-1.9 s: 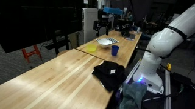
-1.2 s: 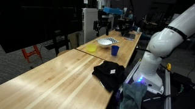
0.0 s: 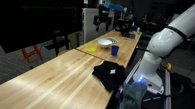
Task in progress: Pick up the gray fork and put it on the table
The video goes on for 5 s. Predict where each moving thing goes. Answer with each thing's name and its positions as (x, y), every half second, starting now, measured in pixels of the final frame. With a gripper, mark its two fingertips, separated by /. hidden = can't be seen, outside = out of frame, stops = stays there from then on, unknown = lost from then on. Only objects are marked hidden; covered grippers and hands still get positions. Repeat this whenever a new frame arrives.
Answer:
gripper: (106, 33)/(98, 33) (106, 22)/(98, 22) (100, 27)/(93, 27) (103, 29)/(96, 29) (105, 31)/(98, 31) (104, 36)/(98, 36) (109, 37)/(102, 37) (114, 40)/(107, 40) (117, 41)/(110, 41) (118, 44)/(111, 44) (114, 45)/(107, 46)

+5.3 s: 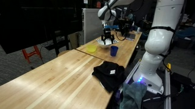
gray fork: hidden hidden hidden hidden hidden hidden hidden hidden (106, 39) (105, 35) (107, 36)
gripper: (113, 44)/(106, 45) (111, 41)/(104, 42) (110, 43)/(103, 44) (111, 44)/(104, 44) (113, 43)/(106, 43) (113, 44)/(107, 45) (114, 47)/(109, 48) (112, 48)/(111, 48) (112, 44)/(110, 45) (110, 39)/(109, 39) (113, 39)/(112, 39)

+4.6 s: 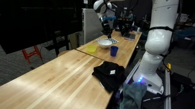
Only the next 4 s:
gray fork: (105, 34) (107, 36) (105, 40) (103, 44) (102, 48) (100, 51) (99, 56) (97, 60) (97, 60)
gripper: (111, 38)/(109, 38) (114, 40)/(113, 40) (118, 47)/(117, 47) (117, 50)/(116, 51) (113, 54)/(113, 55) (112, 58)/(112, 59) (111, 59)/(110, 60) (110, 58)/(108, 60) (109, 53)/(106, 57)

